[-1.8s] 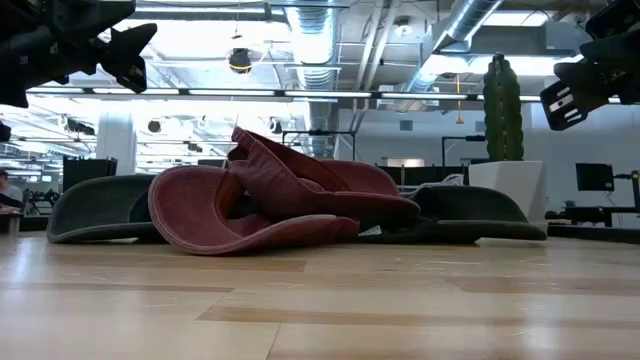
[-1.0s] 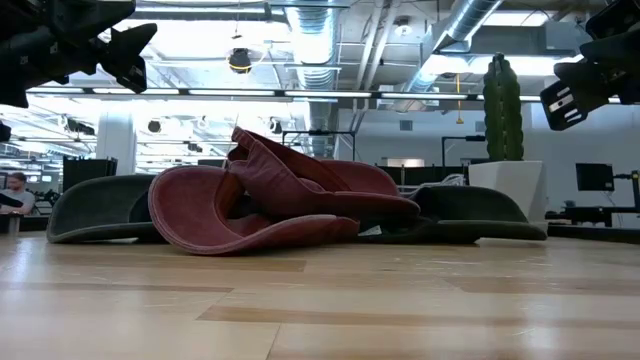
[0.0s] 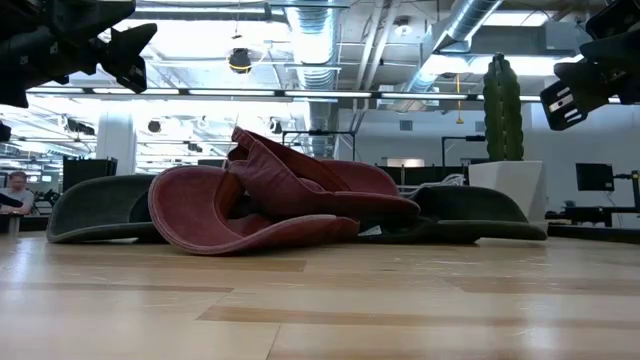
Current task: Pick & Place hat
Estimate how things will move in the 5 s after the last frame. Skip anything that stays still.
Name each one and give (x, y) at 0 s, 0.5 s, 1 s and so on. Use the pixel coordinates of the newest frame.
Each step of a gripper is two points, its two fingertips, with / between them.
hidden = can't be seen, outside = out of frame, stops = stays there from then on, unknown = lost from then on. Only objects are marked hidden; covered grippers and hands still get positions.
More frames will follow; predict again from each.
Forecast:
robot's left gripper: (156, 28)/(136, 11) (156, 28)/(136, 11) (156, 28)/(136, 11) (156, 28)/(136, 11) (156, 28)/(136, 11) (156, 29)/(135, 10) (177, 3)/outside (247, 23)/(230, 1) (221, 15)/outside outside outside
robot's right gripper: (582, 56)/(558, 72) (582, 56)/(558, 72) (582, 56)/(558, 72) (582, 56)/(558, 72) (582, 56)/(558, 72) (576, 52)/(553, 65) outside (562, 1)/(541, 16) (534, 98)/(518, 104) (485, 153)/(481, 150) (490, 176)/(491, 172)

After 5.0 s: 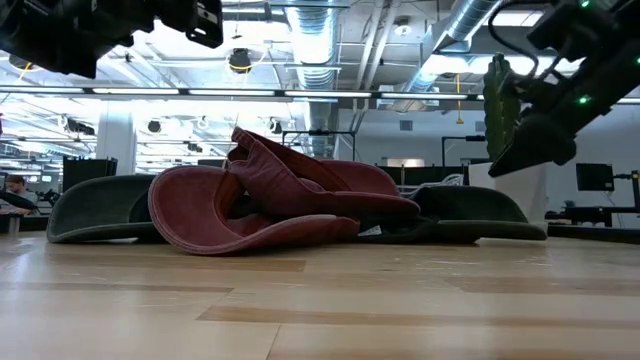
dark green cap: (445, 216) (445, 216) (445, 216) (443, 217) (444, 220) (446, 216) (444, 189) (441, 125) (496, 26) hidden (450, 2)
maroon cap: (316, 182) (316, 182) (316, 182) (313, 182) (312, 183) (313, 183) (311, 175) (300, 157) (325, 177) (331, 185) (331, 186)
robot's right gripper: (490, 176)/(491, 172) (488, 187)/(489, 186) (488, 191)/(490, 190) (487, 187)/(487, 189) (497, 221)/(497, 221) (498, 214)/(498, 214) (499, 175)/(499, 175) (497, 117)/(497, 117) (513, 31)/(513, 31) outside (491, 15)/(491, 15)

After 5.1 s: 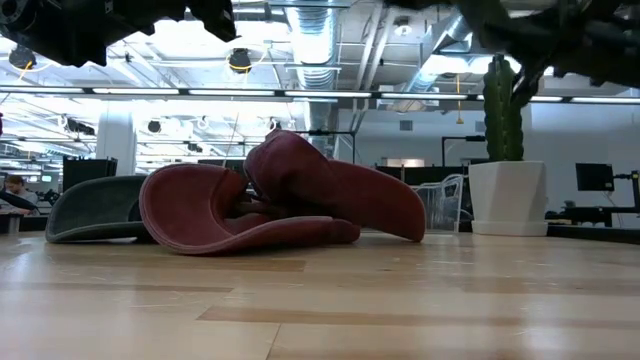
dark green cap: (450, 2) (422, 9) (394, 15) (385, 35) (380, 45) (371, 60) (370, 81) (370, 85) (370, 86) (371, 82) (372, 72)
robot's left gripper: outside outside outside outside (324, 14)/outside (288, 37)/(297, 24) (287, 14)/outside outside outside (341, 14)/(352, 24) (320, 30)/(329, 43)
robot's right gripper: (482, 30)/(482, 30) (460, 54)/(459, 54) (444, 49)/(444, 49) (441, 83)/(440, 83) (429, 85)/(428, 85) (425, 97)/(425, 97) (424, 110)/(424, 111) (424, 112)/(424, 112) (424, 112)/(424, 113) (426, 101)/(426, 101) (434, 68)/(434, 68)

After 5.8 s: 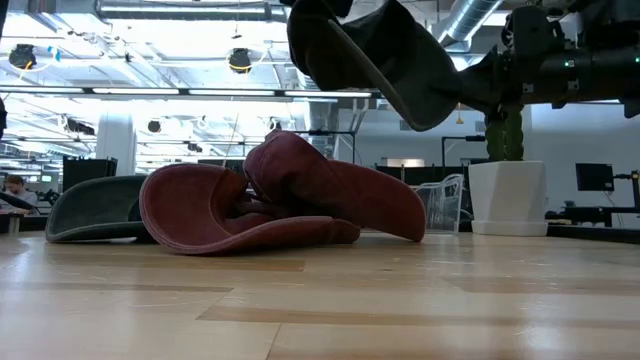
dark green cap: (375, 57) (374, 46) (368, 30) (362, 28) (362, 32) (360, 32) (358, 32) (355, 32) (353, 31) (356, 25) (383, 34)
robot's left gripper: outside/(341, 4) (336, 1)/(350, 5) (340, 19)/(354, 20) (329, 18)/(343, 18) outside outside outside/(327, 13) outside outside (253, 7)/(268, 13) outside
robot's right gripper: (431, 87)/(431, 87) (431, 80)/(431, 80) (420, 49)/(419, 49) (415, 56)/(415, 56) (416, 59)/(416, 59) (416, 59)/(416, 59) (416, 59)/(416, 60) (416, 58)/(416, 58) (415, 59)/(415, 59) (426, 44)/(426, 44) (466, 48)/(466, 48)

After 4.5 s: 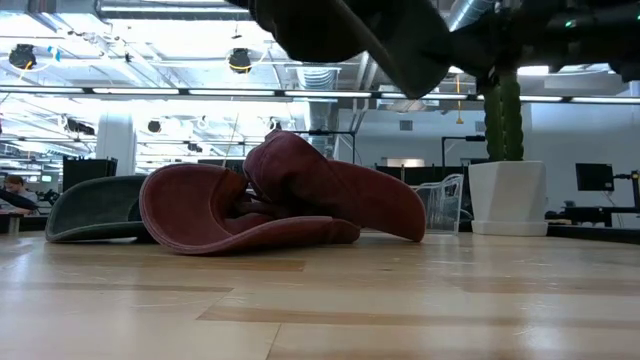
dark green cap: (354, 26) (381, 31) (402, 62) (424, 40) hidden (480, 0) (476, 0) (467, 1) (446, 5) (432, 13) (417, 21)
robot's left gripper: (254, 5)/(269, 11) outside (300, 19)/(315, 15) (287, 23)/(303, 22) (284, 25)/(299, 24) (307, 23)/(321, 18) outside (310, 18)/(322, 10) (324, 51)/(337, 43) (338, 9)/outside outside
robot's right gripper: (423, 47)/(423, 48) (466, 46)/(466, 46) (473, 82)/(473, 82) (458, 38)/(458, 38) (494, 5)/(494, 5) (504, 8)/(504, 8) (487, 41)/(487, 41) (487, 25)/(487, 25) (482, 39)/(482, 39) (476, 51)/(476, 51) (471, 68)/(471, 68)

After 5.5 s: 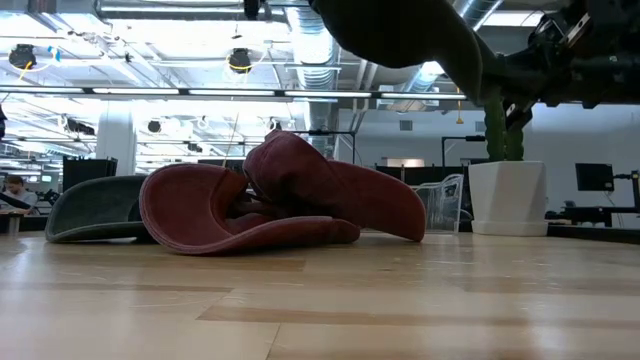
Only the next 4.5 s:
dark green cap: (402, 30) (406, 34) (405, 40) (402, 45) (402, 45) (402, 42) (402, 38) (404, 35) (406, 33) (408, 40)
robot's left gripper: outside (325, 2)/outside (334, 27)/(336, 5) (333, 9)/outside (332, 17)/outside (331, 23)/(331, 2) (333, 29)/(334, 8) (333, 38)/(336, 22) (343, 10)/(343, 10) outside

